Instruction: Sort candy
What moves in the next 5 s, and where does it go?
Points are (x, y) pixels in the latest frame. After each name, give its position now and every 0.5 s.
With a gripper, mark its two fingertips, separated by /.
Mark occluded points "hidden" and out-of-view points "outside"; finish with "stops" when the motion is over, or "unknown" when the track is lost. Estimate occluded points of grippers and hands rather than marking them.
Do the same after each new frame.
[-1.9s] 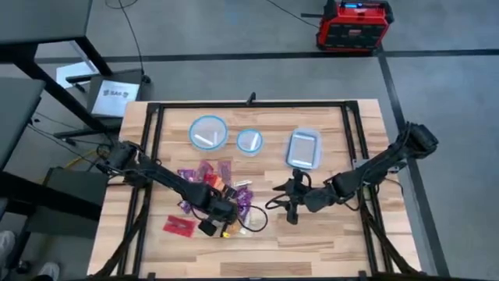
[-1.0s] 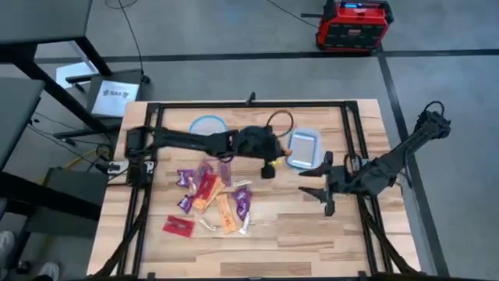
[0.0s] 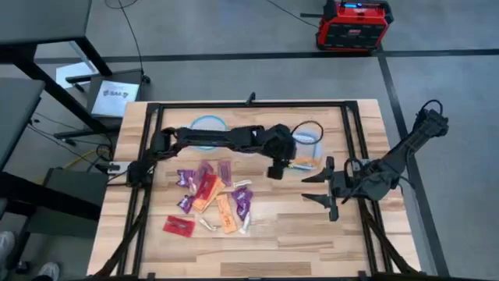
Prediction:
orange wafer packet: (226, 213) (226, 213) (226, 213) (226, 213) (230, 211) hidden hidden hidden (305, 150) stops
purple candy pouch: (243, 209) (243, 209) (243, 209) hidden hidden (260, 201) stops
left gripper: (295, 153)/(289, 165) (238, 195)/(232, 203) (203, 205)/(198, 213) (196, 205)/(191, 212) stops
right gripper: (301, 180)/(301, 194) (276, 187)/(275, 201) (237, 196)/(237, 210) (224, 206)/(224, 214) (228, 206)/(229, 212) (268, 170)/(269, 175) (284, 150)/(284, 157) (268, 155)/(266, 167) (228, 188)/(231, 201) (211, 187)/(214, 199) (211, 190)/(212, 196)

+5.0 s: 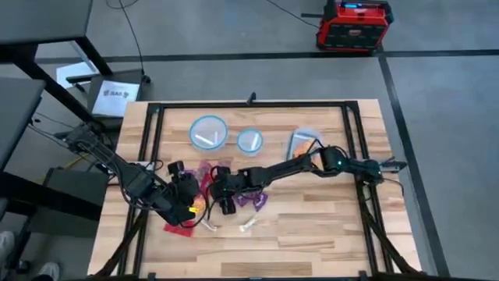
orange wafer packet: (209, 194) (209, 193) (212, 190) (239, 173) (268, 160) (285, 157) (302, 153) stops
red candy packet: (206, 186) (209, 186) (213, 188) (218, 191) stops
right gripper: (211, 190)/(212, 196) (213, 189)/(214, 195) (219, 185)/(221, 191) (247, 169)/(248, 173) (271, 158)/(272, 163) (284, 155)/(285, 160) (298, 151)/(298, 157) (303, 150)/(303, 156) (312, 143)/(313, 153) (310, 145)/(311, 154) (307, 147)/(310, 155)

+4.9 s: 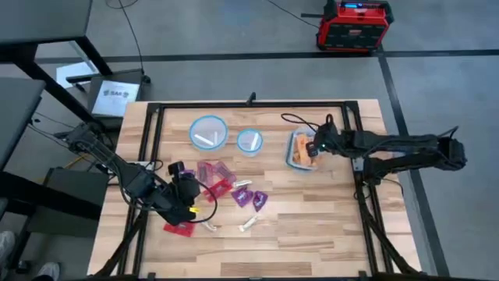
purple candy pouch: (260, 201) (260, 201) (260, 201) (260, 201) (260, 200) (260, 195) (281, 165) (307, 138) (302, 143) stops
right gripper: (308, 146)/(310, 154) (305, 151)/(307, 158) (302, 156)/(305, 162) (291, 159)/(292, 169) (263, 193)/(264, 205) (260, 191)/(261, 198) (281, 162)/(282, 167) (307, 133)/(309, 140) (284, 157)/(286, 170) (253, 193)/(255, 204) (249, 193)/(250, 199)

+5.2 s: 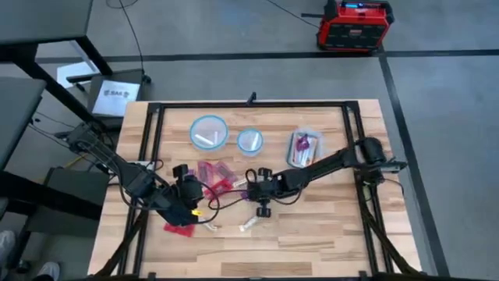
purple candy pouch: (248, 194) (291, 148) (305, 141) (310, 143) stops
left gripper: (200, 208)/(194, 215) (200, 208)/(194, 215) (200, 208)/(194, 215) (199, 208)/(193, 216) (196, 203)/(189, 212) (197, 200)/(191, 206) (201, 202)/(196, 206) (205, 203)/(201, 207) (211, 202)/(207, 206) (218, 201)/(215, 205) (226, 199)/(223, 203)
right gripper: (247, 193)/(248, 197) (293, 147)/(293, 152) (284, 163)/(285, 172) (261, 194)/(262, 207) (247, 206)/(249, 218) (247, 207)/(248, 219) (247, 208)/(249, 219) (247, 208)/(249, 219) (248, 208)/(249, 219) (245, 204)/(246, 214) (239, 197)/(240, 204)

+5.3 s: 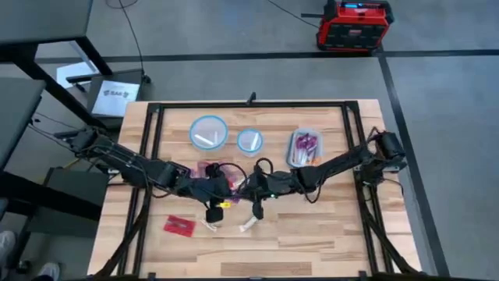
purple candy pouch: (234, 197) hidden hidden (306, 148) (306, 148) (306, 148) (306, 148) hidden hidden hidden hidden
purple candy pouch: (186, 177) hidden hidden hidden hidden hidden (226, 197) hidden hidden hidden hidden
white wrapped candy: hidden hidden hidden hidden (193, 192) (196, 194) (209, 206) stops
left gripper: (231, 197)/(228, 201) (227, 192)/(222, 201) (213, 192)/(207, 200) (200, 190)/(194, 197) (200, 183)/(196, 192) (207, 192)/(204, 195) (217, 195)/(214, 199) (220, 195)/(216, 200) (217, 193)/(213, 200) stops
right gripper: (236, 194)/(237, 198) (288, 150)/(290, 154) (286, 160)/(287, 167) (277, 177)/(276, 187) (278, 183)/(275, 194) (276, 182)/(274, 194) (256, 185)/(254, 201) (256, 179)/(255, 193) (275, 163)/(275, 172) (294, 147)/(296, 151) (296, 150)/(298, 155)

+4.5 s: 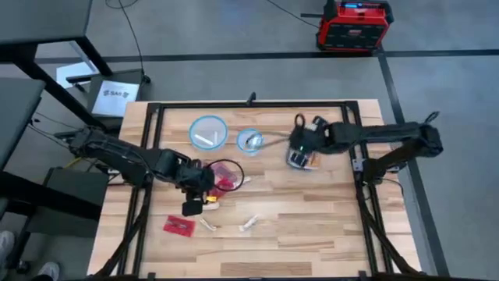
small round container: (249, 141) (249, 141) (249, 141) (249, 141) (249, 141) (249, 141) (251, 146) (256, 159) (261, 176) stops
left gripper: (214, 191)/(210, 199) (214, 192)/(210, 200) (215, 192)/(210, 200) (216, 193)/(212, 201) (218, 192)/(213, 200) (232, 163)/(226, 172) (245, 137)/(240, 144) (250, 145)/(245, 150) (250, 165)/(246, 170) (264, 172)/(260, 176) (267, 174)/(263, 179)
right gripper: (294, 147)/(296, 151) (296, 150)/(298, 155) (298, 153)/(299, 158) (293, 158)/(295, 163) (282, 168)/(282, 173) (267, 157)/(267, 163) (268, 138)/(268, 145) (269, 150)/(269, 160) (281, 169)/(283, 179) (278, 187)/(278, 192) (273, 188)/(269, 193)

